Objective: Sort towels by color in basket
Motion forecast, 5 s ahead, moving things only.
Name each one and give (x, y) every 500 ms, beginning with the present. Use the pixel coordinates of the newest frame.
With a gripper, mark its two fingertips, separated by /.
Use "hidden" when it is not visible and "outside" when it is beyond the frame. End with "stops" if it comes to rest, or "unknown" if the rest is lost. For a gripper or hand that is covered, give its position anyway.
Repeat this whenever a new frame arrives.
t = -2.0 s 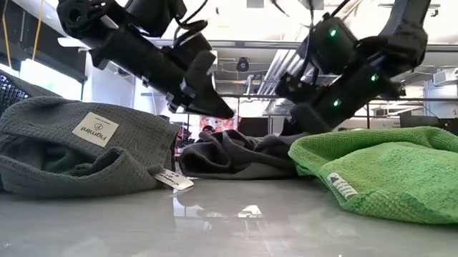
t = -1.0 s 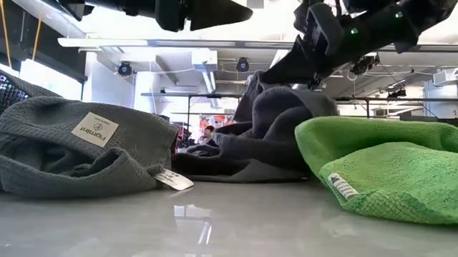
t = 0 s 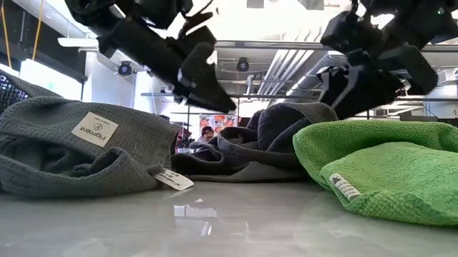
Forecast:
dark grey towel: (268, 148) (268, 148) (269, 150) (261, 149) (294, 101) (338, 42) hidden hidden hidden hidden hidden
robot's left gripper: (228, 110)/(234, 107) (219, 128)/(224, 125) (245, 159)/(249, 158) (254, 140)/(258, 139) (183, 124)/(185, 127) (169, 115)/(173, 120) (170, 112)/(173, 118) (206, 99)/(208, 103) (220, 91)/(221, 94) stops
robot's right gripper: (322, 119)/(311, 117) (331, 132)/(304, 117) (291, 168)/(271, 150) (271, 171)/(266, 164) (271, 147)/(271, 146) (313, 40)/(313, 41) outside outside outside outside outside

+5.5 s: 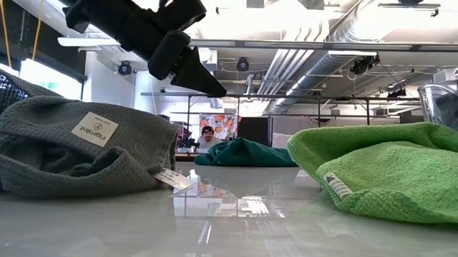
clear plastic basket: (444, 131) (440, 131) (440, 131) (441, 131) (443, 131) (445, 131) (447, 131) (454, 126) stops
robot's right gripper: outside outside outside outside outside outside outside outside outside (416, 85)/(418, 84) (377, 137)/(383, 128)

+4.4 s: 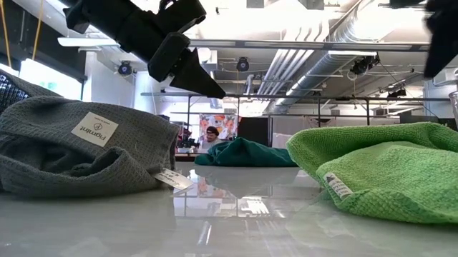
magenta towel: hidden hidden hidden hidden (297, 127) (294, 130) (290, 134) (286, 139) (279, 142) (275, 144) (269, 146)
robot's left gripper: (221, 92)/(223, 94) (222, 91)/(224, 93) (223, 90)/(225, 91) (224, 87)/(226, 88) (231, 68)/(232, 67) (266, 33)/(268, 30) (282, 86)/(290, 100) (276, 126)/(282, 140) (269, 148)/(271, 153) (268, 155)/(268, 155) (269, 155)/(269, 155)
robot's right gripper: (427, 77)/(428, 77) (382, 135)/(386, 126) (361, 155)/(374, 150) (366, 171)/(368, 170) (322, 139)/(322, 139) (294, 109)/(294, 110) (291, 127)/(291, 127) (285, 113)/(285, 114) (291, 100)/(287, 108) (306, 84)/(304, 86) (280, 132)/(282, 128)

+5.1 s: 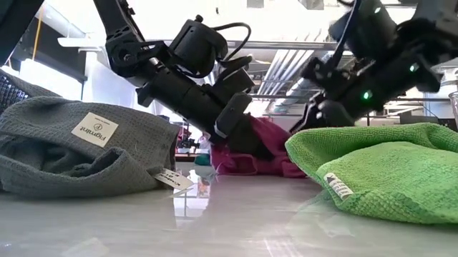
magenta towel: (268, 147) (263, 148) (279, 101) (335, 14) (452, 7) hidden hidden hidden hidden hidden hidden
robot's left gripper: (269, 154)/(270, 154) (230, 126)/(236, 127) (181, 97)/(188, 103) (167, 97)/(174, 104) (167, 95)/(174, 102) (178, 90)/(186, 96) (181, 88)/(189, 93) (185, 93)/(192, 98) stops
robot's right gripper: (280, 145)/(282, 139) (284, 170)/(285, 170) (295, 81)/(295, 81) outside outside outside outside outside outside outside outside

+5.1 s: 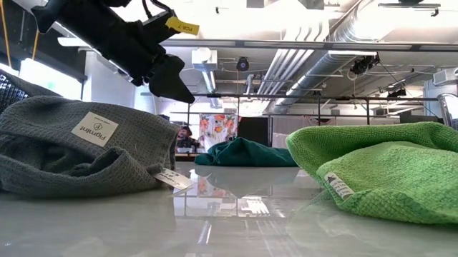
dark grey towel: (456, 128) (456, 128) (456, 128) (456, 128) (456, 128) (456, 128) (451, 133) (444, 137) stops
clear plastic basket: (452, 130) (452, 130) (452, 130) (452, 130) (452, 130) (452, 130) (445, 135) (438, 138) stops
robot's left gripper: (185, 94)/(193, 99) (186, 94)/(193, 99) (194, 87)/(201, 91) (197, 90)/(204, 94) (197, 90)/(204, 94) (198, 91)/(205, 94) (198, 90)/(205, 94) (199, 90)/(206, 94) (215, 81)/(217, 85) (281, 72)/(278, 68) (372, 125)/(372, 129)

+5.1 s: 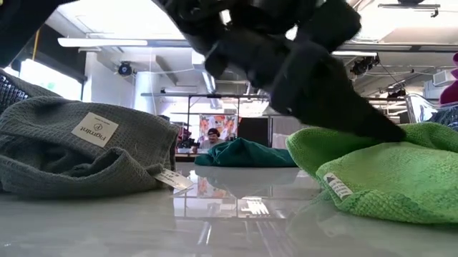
lime green towel: (389, 171) (366, 166) (335, 157) (213, 63) (109, 21) (52, 58) (34, 80) hidden hidden hidden hidden
robot's left gripper: (386, 133)/(392, 138) (365, 180)/(371, 187) (310, 137)/(310, 137) (206, 30)/(206, 29) (90, 16)/(90, 16) (61, 63)/(61, 63) (45, 94)/(45, 94) (27, 109)/(29, 110) (6, 87)/(21, 95) (54, 78)/(59, 79) (52, 127)/(52, 127)
robot's right gripper: outside outside outside outside/(293, 9) (268, 10)/(264, 27) (268, 18)/(264, 35) stops

